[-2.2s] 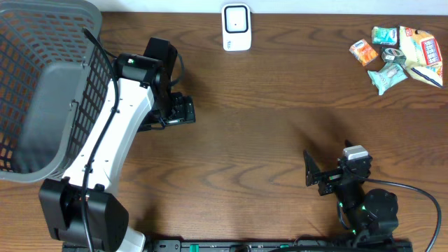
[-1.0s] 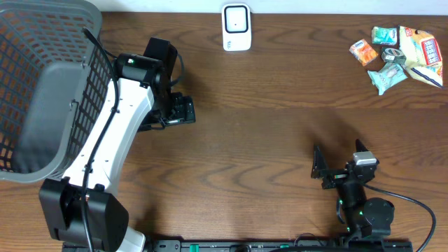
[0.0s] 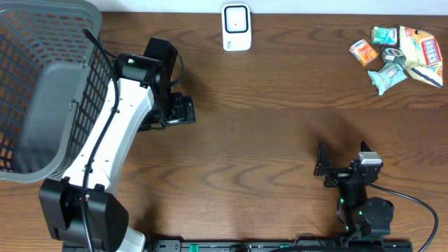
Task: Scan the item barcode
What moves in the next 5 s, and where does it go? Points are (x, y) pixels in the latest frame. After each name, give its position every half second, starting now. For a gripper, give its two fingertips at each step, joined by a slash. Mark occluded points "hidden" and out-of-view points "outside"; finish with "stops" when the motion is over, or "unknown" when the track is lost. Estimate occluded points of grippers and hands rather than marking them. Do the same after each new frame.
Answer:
robot's left gripper: (152, 127)/(187, 121) (152, 127)/(187, 121) (152, 127)/(187, 121) (152, 127)/(187, 121) (152, 127)/(187, 121) (152, 127)/(187, 121) (148, 126)/(184, 122) (151, 125)/(186, 121) (157, 126)/(191, 127) (163, 131)/(194, 138) (163, 137)/(195, 151)

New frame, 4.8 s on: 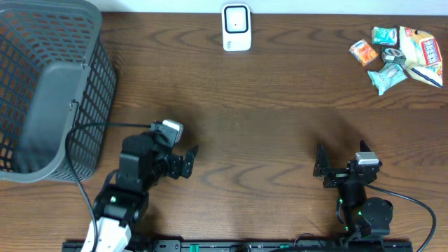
robot's left gripper: (165, 134)/(196, 147) (160, 140)/(192, 155) (149, 142)/(183, 154) (142, 142)/(176, 151) (133, 141)/(169, 148) (118, 143)/(155, 144) (116, 143)/(154, 144) stops

